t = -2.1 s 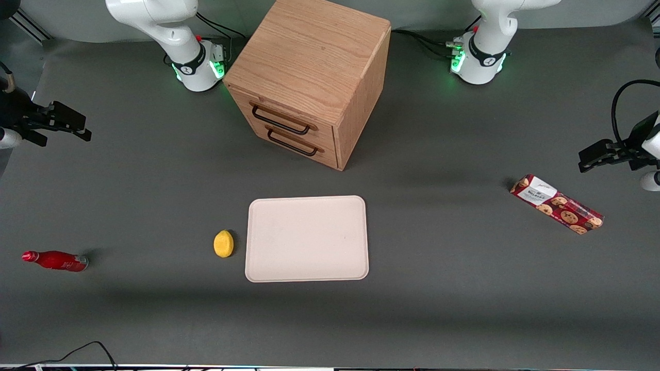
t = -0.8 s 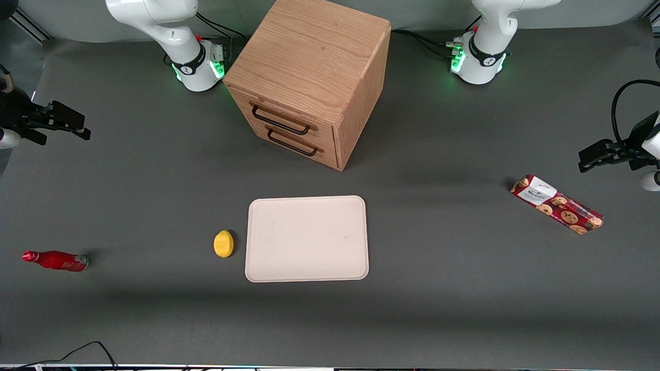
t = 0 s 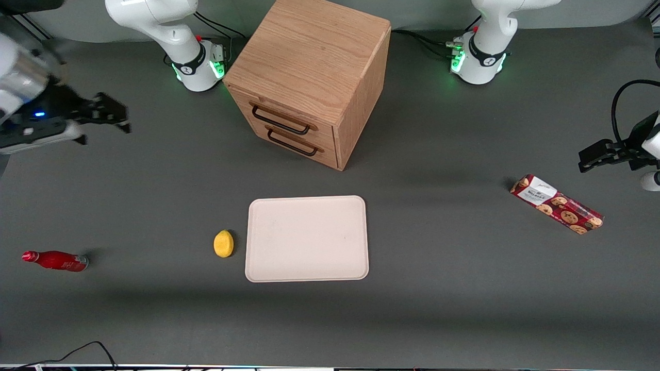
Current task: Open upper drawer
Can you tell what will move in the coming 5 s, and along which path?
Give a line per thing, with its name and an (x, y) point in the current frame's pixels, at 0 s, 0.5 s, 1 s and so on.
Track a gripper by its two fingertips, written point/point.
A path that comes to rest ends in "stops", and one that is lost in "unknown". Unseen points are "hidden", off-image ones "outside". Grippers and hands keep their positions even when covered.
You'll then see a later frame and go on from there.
wooden upper drawer with black handle: (301, 86) (301, 86) (301, 86) (301, 86) (301, 86) (301, 86) (301, 86) (301, 86) (301, 86) (296, 94) (293, 100)
gripper: (86, 141)/(127, 131) (164, 131)/(200, 111) (206, 142)/(237, 116) (241, 143)/(262, 113) (257, 145)/(276, 118) (267, 145)/(285, 119) (266, 146)/(284, 121) (267, 147)/(283, 121) (269, 150)/(285, 125) (262, 158)/(278, 132) (259, 163)/(275, 137)

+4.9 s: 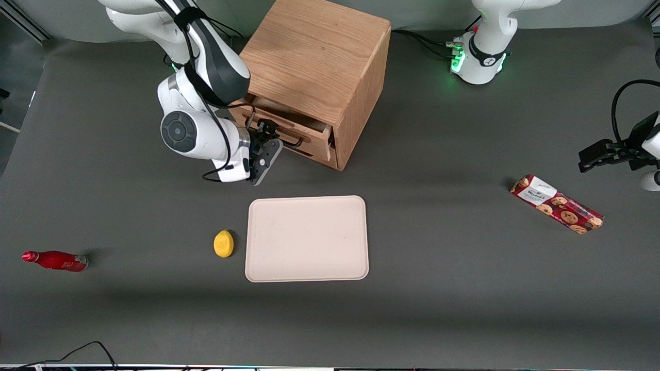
wooden upper drawer with black handle: (294, 99) (290, 107) (286, 113) (281, 122) (277, 129) (273, 135) (271, 140) stops
gripper: (260, 161)/(276, 136) (255, 170)/(272, 144) (250, 179)/(266, 153) (245, 188)/(261, 162) (240, 195)/(256, 169) (233, 202)/(250, 176) (230, 207)/(247, 181) (227, 209)/(244, 184) (227, 210)/(243, 184) (227, 211)/(244, 184) (218, 200)/(235, 170)

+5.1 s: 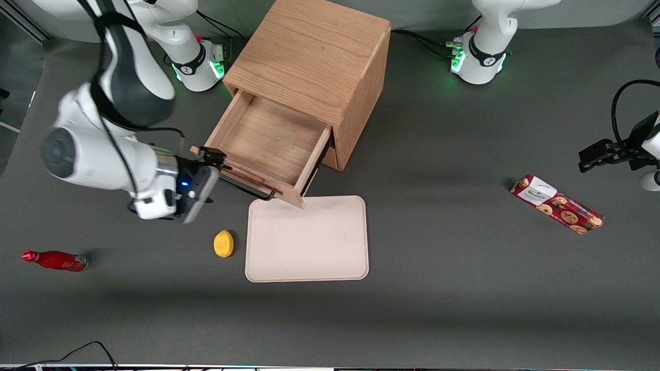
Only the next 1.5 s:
gripper: (211, 199)/(229, 169) (140, 203)/(166, 171) (99, 171)/(137, 157) (64, 152)/(104, 147)

